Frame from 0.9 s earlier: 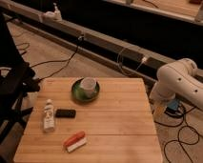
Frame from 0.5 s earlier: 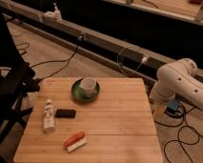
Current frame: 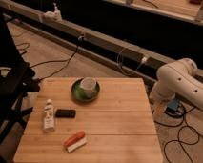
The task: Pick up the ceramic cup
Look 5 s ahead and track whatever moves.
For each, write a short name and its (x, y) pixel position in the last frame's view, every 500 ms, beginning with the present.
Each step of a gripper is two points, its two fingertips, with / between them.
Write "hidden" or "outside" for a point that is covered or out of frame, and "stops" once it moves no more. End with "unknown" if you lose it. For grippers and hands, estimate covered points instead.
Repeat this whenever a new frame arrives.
robot's right gripper: (157, 115)/(152, 97) (157, 115)/(152, 97) (157, 115)/(152, 96) (147, 107)/(143, 88) (128, 99)/(124, 81) (128, 99)/(124, 81) (127, 93)/(123, 76) (113, 89)/(109, 73) (101, 88)/(96, 73) (95, 92)/(89, 78) (95, 96)/(89, 83)

